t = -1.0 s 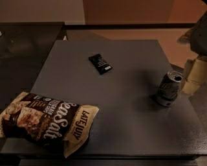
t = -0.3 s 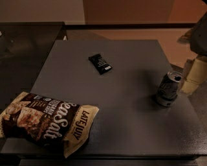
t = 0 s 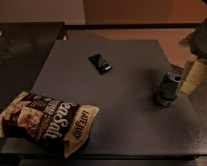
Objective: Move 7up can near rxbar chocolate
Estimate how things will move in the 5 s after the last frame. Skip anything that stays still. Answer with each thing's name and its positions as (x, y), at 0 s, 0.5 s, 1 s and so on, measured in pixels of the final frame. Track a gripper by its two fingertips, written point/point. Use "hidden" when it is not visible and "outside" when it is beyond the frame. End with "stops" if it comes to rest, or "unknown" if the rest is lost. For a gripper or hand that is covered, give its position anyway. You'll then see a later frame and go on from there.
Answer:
7up soda can: (169, 89) (169, 89) (169, 89) (169, 89) (169, 89) (168, 88) (166, 85) (159, 74) (151, 64) (140, 60) (131, 59)
robot gripper: (179, 94)/(180, 43) (178, 95)/(180, 49) (180, 97)/(182, 54) (176, 99)/(177, 59) (173, 101)/(172, 65) (167, 92)/(169, 71) (164, 87)/(168, 68) (157, 75)/(161, 58) (148, 64)/(153, 49) (137, 60)/(143, 45) (126, 58)/(133, 45)

